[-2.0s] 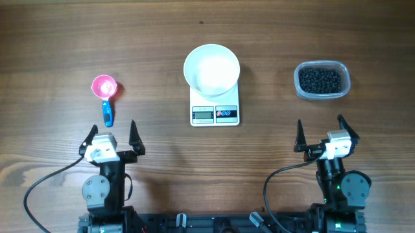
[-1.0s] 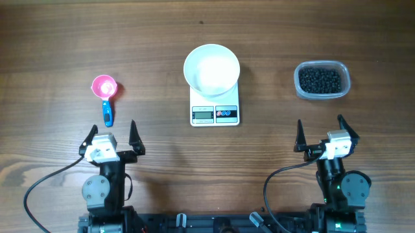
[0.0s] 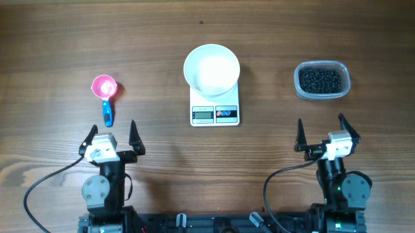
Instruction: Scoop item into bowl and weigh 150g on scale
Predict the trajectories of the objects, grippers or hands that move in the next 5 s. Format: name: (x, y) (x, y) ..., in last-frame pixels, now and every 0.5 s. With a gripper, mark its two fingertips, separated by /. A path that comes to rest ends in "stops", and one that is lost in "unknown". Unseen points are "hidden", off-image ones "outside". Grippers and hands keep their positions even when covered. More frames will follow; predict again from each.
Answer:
pink scoop with blue handle: (105, 97) (105, 97) (105, 97) (105, 97) (111, 63) (143, 57) (181, 60) (215, 62) (255, 64) (295, 65) (319, 70)
robot's left gripper: (97, 126)/(132, 122) (99, 98)/(135, 97) (100, 62)/(132, 57) (86, 88)/(103, 84) (98, 75)/(98, 75) (184, 61)/(184, 60) (192, 69)/(193, 69) (194, 70)/(194, 70) (190, 77)/(199, 60) (188, 64)/(188, 64) (223, 115)/(223, 115)
robot's right gripper: (300, 120)/(338, 114) (293, 113)/(330, 100) (286, 82)/(315, 75) (280, 81)/(303, 77) (282, 72)/(299, 72) (223, 57)/(239, 59) (216, 66)/(224, 67) (217, 66)/(222, 67) (218, 66)/(220, 66) (295, 57)/(297, 58) (327, 74)/(329, 75)

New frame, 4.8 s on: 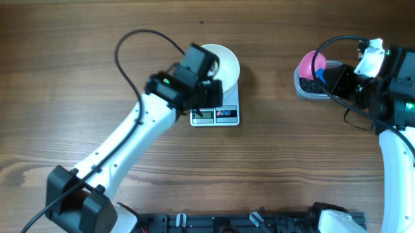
robot's left gripper: (217, 97)/(217, 97) (221, 113)/(221, 113) (220, 112)/(220, 112) (222, 108)/(222, 108) (222, 113)/(222, 113) (220, 110)/(220, 110) (192, 115)/(192, 115) (191, 123)/(191, 123) (194, 122)/(194, 122) (163, 93)/(184, 113) (165, 95)/(173, 125)

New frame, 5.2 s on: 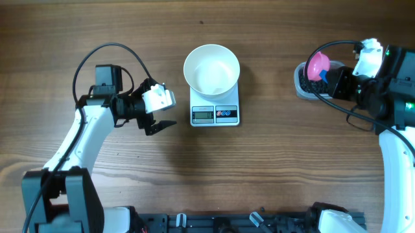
pink scoop with blue handle: (322, 71) (322, 71) (326, 71) (340, 70) (332, 73) (327, 79) (326, 72) (270, 60) (231, 65) hidden (266, 32)
robot's right gripper: (328, 75)/(330, 75) (328, 75)/(330, 76) (327, 77)/(330, 77) (346, 69)/(350, 69) (332, 69)/(335, 69) (330, 85)/(332, 86) (343, 80)/(344, 81) (285, 67)/(286, 68) (237, 68)/(239, 67) (222, 71)/(224, 70) (238, 57)/(241, 56)

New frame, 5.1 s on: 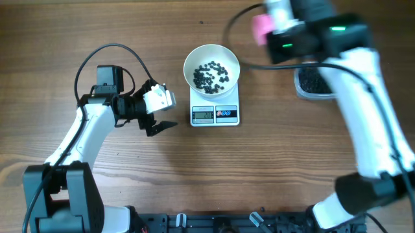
pink scoop with blue handle: (266, 32) (335, 80) (327, 83) (323, 80) (304, 71) (285, 62) (253, 60) (222, 76) hidden (268, 57) (326, 67)
robot's right gripper: (275, 46)/(278, 45) (340, 80)/(343, 80) (320, 87)/(323, 86) (330, 87)/(332, 87) (322, 94)/(324, 95) (326, 89)/(326, 90) (249, 75)/(250, 75) (224, 81)/(226, 79) (226, 78)/(228, 76) (290, 57)/(292, 57) (329, 88)/(331, 89)

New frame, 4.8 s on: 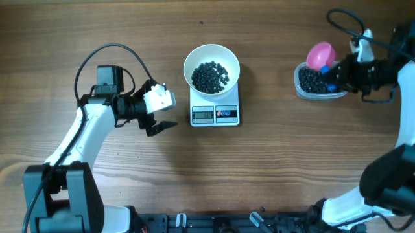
pink scoop with blue handle: (324, 64) (330, 72) (337, 79) (341, 81) (342, 73) (338, 74) (328, 79) (322, 81) (330, 77) (275, 74) (236, 69)
robot's right gripper: (321, 80)/(323, 81) (334, 91)/(335, 93) (346, 90)/(346, 92) (352, 84)/(353, 87) (341, 57)/(343, 58) (342, 75)/(345, 75) (327, 90)/(330, 90) (322, 89)/(324, 89) (347, 84)/(348, 85) (303, 75)/(304, 75) (234, 73)/(235, 72)

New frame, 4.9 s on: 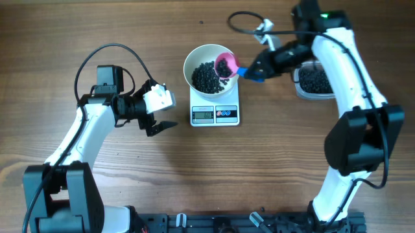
pink scoop with blue handle: (236, 69) hidden (311, 47) (316, 62) (319, 79) (323, 74) (322, 65) (261, 62) (224, 72) hidden (314, 44)
robot's right gripper: (244, 75)/(246, 75) (229, 64)/(231, 62) (286, 51)/(289, 50) (334, 83)/(337, 82) (315, 85)/(317, 84) (332, 84)/(334, 84) (340, 71)/(341, 72) (268, 70)/(269, 70) (228, 79)/(230, 78) (226, 65)/(228, 64) (243, 54)/(246, 53)

